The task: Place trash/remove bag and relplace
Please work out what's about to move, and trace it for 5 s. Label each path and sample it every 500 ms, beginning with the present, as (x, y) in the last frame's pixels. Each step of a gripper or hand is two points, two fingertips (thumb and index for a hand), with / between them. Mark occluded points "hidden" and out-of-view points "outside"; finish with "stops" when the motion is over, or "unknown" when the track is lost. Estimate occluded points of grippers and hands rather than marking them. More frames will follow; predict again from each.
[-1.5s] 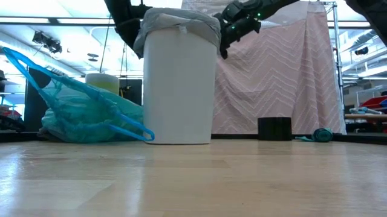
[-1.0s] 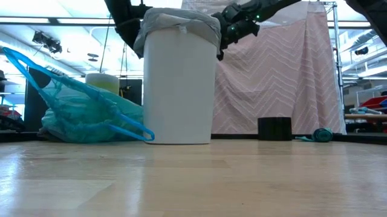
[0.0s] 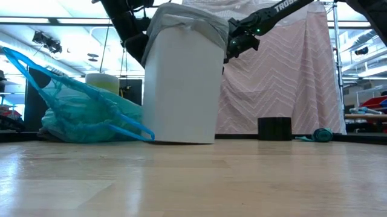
white trash bin: (183, 78) (187, 77) (190, 77) stops
grey plastic bin liner: (187, 24) (193, 24) (198, 24) (195, 25) (191, 26) (190, 26) stops
robot's left gripper: (147, 67)/(147, 67) (155, 66)/(155, 66) (158, 60)/(158, 60) (152, 62)/(153, 63) (139, 66)/(139, 66) (147, 51)/(147, 51) (143, 45)/(145, 44) (134, 58)/(135, 57) (118, 33)/(122, 31) (126, 15)/(126, 15) (130, 4)/(130, 4)
robot's right gripper: (196, 63)/(196, 63) (196, 65)/(196, 65) (199, 66)/(199, 67) (202, 64)/(202, 69) (203, 62)/(203, 68) (207, 50)/(208, 57) (215, 64)/(217, 69) (220, 55)/(222, 60) (228, 49)/(229, 51) (240, 30)/(240, 30) (250, 33)/(250, 33)

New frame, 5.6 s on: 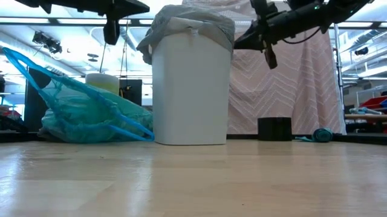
grey plastic bin liner: (187, 26) (188, 26) (191, 31) (195, 37) stops
human hand: outside outside outside (368, 98)/(365, 101) (385, 90)/(382, 93) outside (315, 65)/(311, 69) outside outside outside outside
robot's left gripper: (149, 9)/(149, 9) (158, 17)/(158, 17) (168, 39)/(168, 39) (166, 53)/(166, 53) (168, 43)/(168, 43) (145, 40)/(146, 39) outside (97, 7)/(97, 6) (90, 28)/(89, 28) (97, 54)/(97, 53) (99, 63)/(99, 63)
robot's right gripper: (231, 47)/(231, 47) (227, 50)/(227, 50) (229, 59)/(229, 59) (236, 72)/(236, 72) (241, 79)/(241, 79) (254, 67)/(254, 67) outside outside (308, 0)/(308, 0) (301, 34)/(301, 34) (298, 44)/(298, 44)

